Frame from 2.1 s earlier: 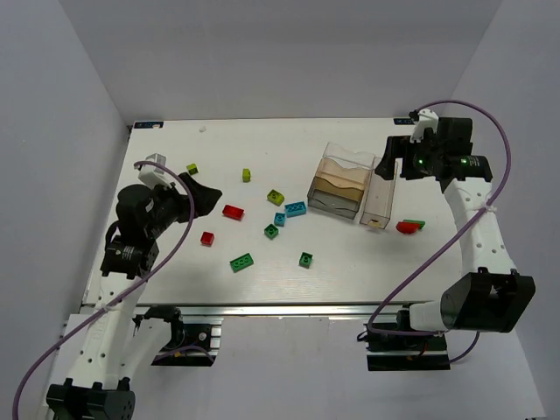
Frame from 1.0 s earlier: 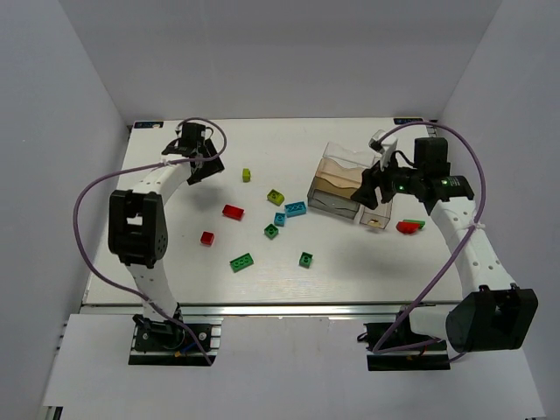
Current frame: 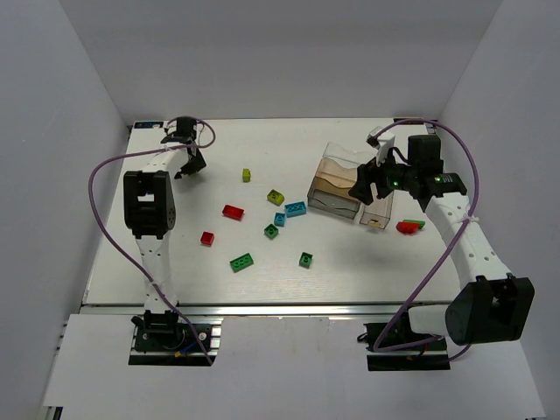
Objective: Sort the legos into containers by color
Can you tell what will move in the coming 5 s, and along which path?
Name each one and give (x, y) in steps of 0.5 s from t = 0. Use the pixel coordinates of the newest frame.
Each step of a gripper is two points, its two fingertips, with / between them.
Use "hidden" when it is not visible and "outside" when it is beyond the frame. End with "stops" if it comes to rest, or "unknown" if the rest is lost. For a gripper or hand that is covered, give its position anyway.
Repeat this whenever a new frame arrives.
small lime square brick: hidden hidden (300, 156) (333, 138) (342, 142) (343, 154) (348, 161) (348, 161) (348, 161) (348, 161) hidden
large lime brick: (276, 197) (276, 197) (276, 197) (276, 197) (276, 197) (276, 197) (276, 197) (276, 197) (276, 197) (276, 197) (281, 171)
robot's left gripper: (180, 176)/(196, 170) (199, 173)/(207, 170) (291, 161)/(298, 159) (332, 144)/(339, 143) (333, 142)/(341, 140) (330, 150)/(343, 148) (333, 145)/(335, 145) (234, 137)/(254, 131) (206, 216)/(226, 206) (208, 222)/(228, 211) (217, 217)/(237, 207)
robot's right gripper: (349, 191)/(366, 179) (353, 189)/(360, 183) (361, 184)/(361, 184) (366, 179)/(368, 179) (368, 184)/(370, 183) (368, 182)/(372, 181) (358, 189)/(363, 185) (310, 192)/(318, 180) (269, 197)/(283, 184) (274, 199)/(280, 193) (276, 183)/(282, 177)

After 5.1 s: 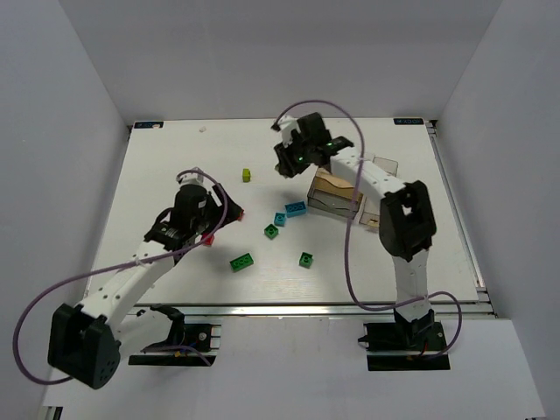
small lime square brick: hidden (348, 161) (349, 161) (353, 163) (353, 163) hidden (353, 163) (353, 163) (353, 163) (359, 163) (364, 165)
large lime brick: (282, 168) (336, 138) (342, 151) (333, 158) stops
narrow lime brick: (246, 175) (246, 175) (246, 175) hidden (246, 175) (256, 171) (313, 137) (332, 152) (335, 154) (347, 163) (351, 165)
robot's left gripper: (219, 218)/(240, 209) (236, 203)/(257, 197) (245, 198)/(266, 193) (244, 180)/(262, 175) (236, 177)/(254, 174) (250, 174)/(256, 174) (314, 135)/(318, 134) (332, 151)/(336, 149) (335, 150)/(339, 148) (331, 147)/(341, 143) (309, 142)/(323, 140)
robot's right gripper: (281, 172)/(288, 166) (340, 142)/(348, 139) (339, 154)/(351, 148) (343, 153)/(348, 151) (341, 158)/(353, 149) (347, 168)/(357, 161) (363, 173)/(363, 173) (368, 173)/(369, 173) (370, 175)/(371, 174) (369, 175)/(372, 174) (378, 180)/(394, 177)

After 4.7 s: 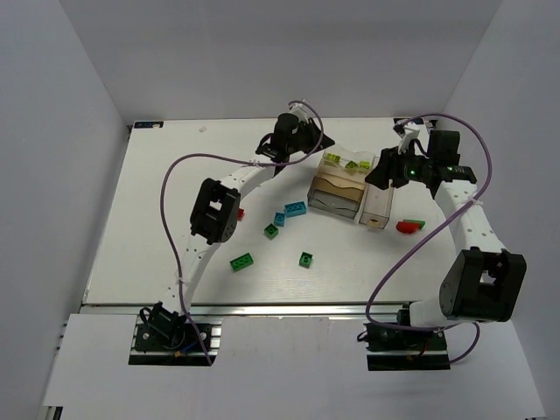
robot's left gripper: (332, 141)/(332, 141) (268, 156)/(289, 159) (241, 215)/(261, 213) (237, 220)/(256, 218) (239, 225)/(259, 222) (241, 225)/(261, 222) stops
robot's right gripper: (366, 178)/(379, 174) (413, 192)/(429, 193) (413, 238)/(426, 225) (425, 227)/(429, 208) (427, 227)/(430, 209) (428, 226)/(431, 209) (428, 228)/(430, 210) (427, 232)/(429, 213) (426, 233)/(428, 215) (426, 232)/(427, 214) (426, 229)/(426, 209)

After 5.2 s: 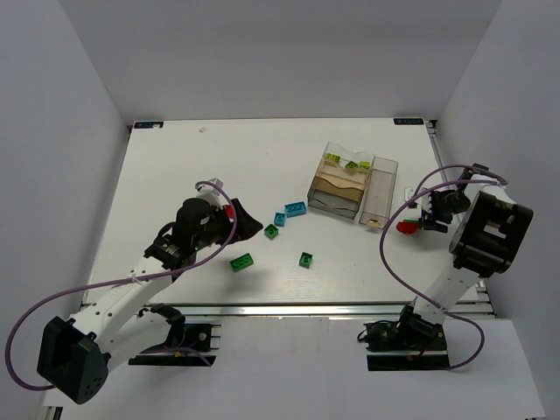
rounded red brick: (407, 228) (407, 227) (403, 226) (402, 232) (399, 227) (351, 208) (318, 207) (312, 216) (308, 225) (306, 228) (304, 229)
flat green lego plate: (414, 224) (414, 224) (410, 222) (409, 227) (406, 224) (360, 206) (327, 205) (321, 213) (317, 221) (314, 223) (312, 224)
robot's left gripper: (241, 229)/(261, 225) (244, 230)/(264, 226) (245, 230)/(265, 226) (254, 225)/(272, 221) (277, 220)/(292, 218) (294, 200)/(307, 204) (292, 193)/(305, 207) (298, 198)/(307, 215) (294, 203)/(300, 226) (295, 213)/(300, 230) (297, 218)/(299, 228)
robot's right gripper: (425, 229)/(425, 209) (421, 229)/(421, 213) (418, 227)/(417, 223) (418, 234)/(418, 230) (412, 232)/(413, 227) (360, 216)/(361, 212) (327, 218)/(328, 215) (321, 227)/(322, 224) (321, 232)/(321, 228) (316, 234)/(316, 230) (315, 234)/(314, 230)

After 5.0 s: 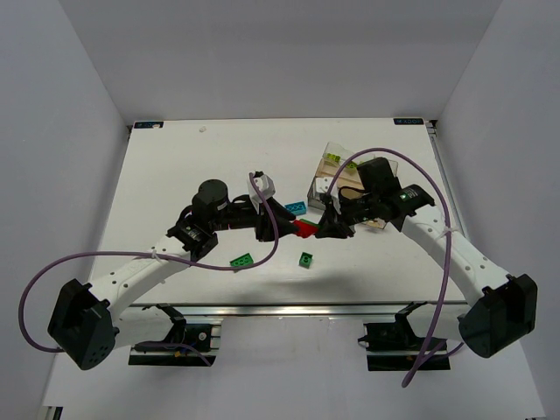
rounded red brick: (304, 229) (303, 229) (304, 229) (304, 229) (304, 227) (304, 227) (304, 227) (306, 224) (316, 214) (326, 198) (332, 186)
flat green lego plate: (312, 224) (312, 224) (310, 222) (309, 221) (308, 216) (309, 213) (310, 209) (316, 202) (330, 185) (343, 174) (355, 171)
robot's left gripper: (297, 218)/(299, 228) (297, 219)/(300, 230) (301, 226)/(301, 229) (301, 225)/(301, 228) (300, 223)/(301, 227) (300, 223)/(301, 227) (300, 224)/(301, 227) (301, 223)/(302, 227) (311, 215)/(312, 218) (325, 192)/(326, 195) (328, 182)/(329, 186)
robot's right gripper: (315, 234)/(315, 230) (314, 234)/(314, 229) (314, 232)/(314, 228) (314, 232)/(314, 228) (314, 227)/(314, 223) (314, 223)/(315, 219) (316, 219)/(317, 215) (321, 212)/(322, 209) (333, 193)/(336, 190) (347, 185)/(350, 183) (356, 183)/(359, 181)

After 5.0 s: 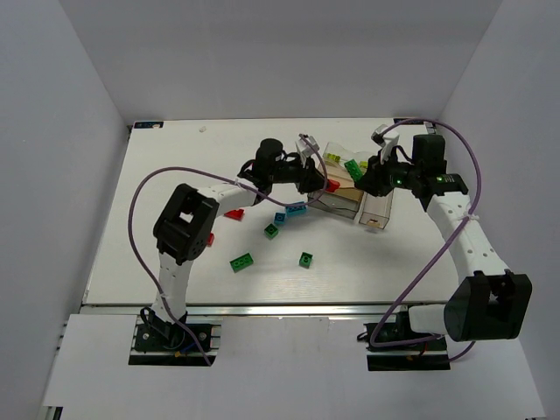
rounded red brick: (330, 185) (352, 203) (353, 204) (353, 204) (353, 204) (353, 204) hidden hidden hidden (353, 204) (353, 204)
flat green lego plate: (354, 171) (357, 173) (360, 166) (355, 164) (347, 185) (347, 188) hidden hidden hidden (347, 188) (347, 188)
long red brick: (233, 212) (233, 212) (233, 212) (233, 212) (233, 212) (233, 212) (232, 213) (231, 215) (271, 191) (309, 177) (323, 183)
robot's left gripper: (328, 182)/(329, 184) (327, 174)/(334, 184) (289, 171)/(297, 176) (247, 195)/(267, 197) (230, 207)/(255, 203) (227, 213)/(236, 209) (219, 221)/(237, 203) (226, 222)/(236, 212) (256, 197)/(263, 190) (312, 180)/(318, 176) (317, 188)/(328, 184)
robot's right gripper: (356, 183)/(359, 181) (360, 187)/(363, 185) (365, 180)/(367, 177) (362, 171)/(364, 168) (356, 179)/(362, 170) (347, 207)/(356, 180) (330, 226)/(335, 208) (330, 230)/(335, 212) (342, 209)/(342, 209) (355, 199)/(355, 199) (358, 200)/(358, 200)

